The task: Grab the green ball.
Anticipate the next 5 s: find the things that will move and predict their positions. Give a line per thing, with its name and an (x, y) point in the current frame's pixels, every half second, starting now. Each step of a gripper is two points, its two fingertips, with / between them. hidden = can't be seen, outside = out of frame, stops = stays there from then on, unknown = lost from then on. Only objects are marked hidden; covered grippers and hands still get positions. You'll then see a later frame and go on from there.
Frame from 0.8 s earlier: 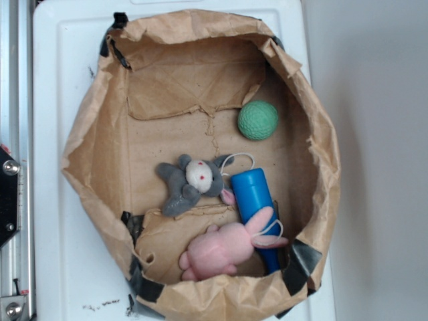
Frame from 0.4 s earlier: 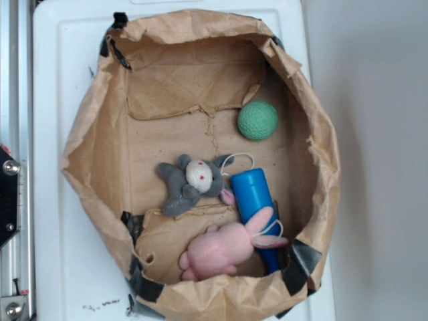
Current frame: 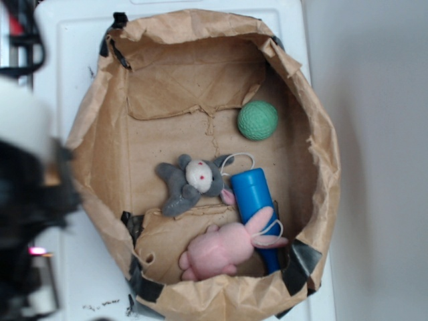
gray plush animal: (193, 183) (193, 183) (193, 183) (193, 183) (193, 183) (193, 183) (193, 183) (192, 183) (188, 183) stops
pink plush bunny: (224, 249) (224, 249) (224, 249) (224, 249) (224, 249) (224, 249) (224, 249) (224, 249) (220, 249) (214, 251) (213, 251)
robot's right gripper: (42, 151)/(58, 269) (191, 125)/(215, 219) (282, 90)/(302, 160) (290, 81)/(309, 148) (283, 82)/(301, 147) (246, 71)/(260, 133) (264, 65)/(285, 124) (273, 75)/(297, 134) (261, 120)/(285, 175) (272, 121)/(299, 173) (288, 117)/(313, 164)

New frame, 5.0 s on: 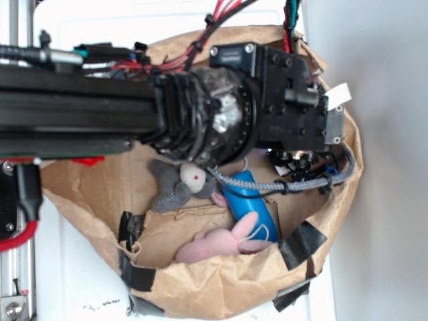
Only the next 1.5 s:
green ball: hidden hidden (248, 148) (220, 137)
robot's right gripper: (288, 117)/(313, 164) (291, 127)/(309, 160) (284, 125)/(300, 161) (252, 119)/(260, 167)

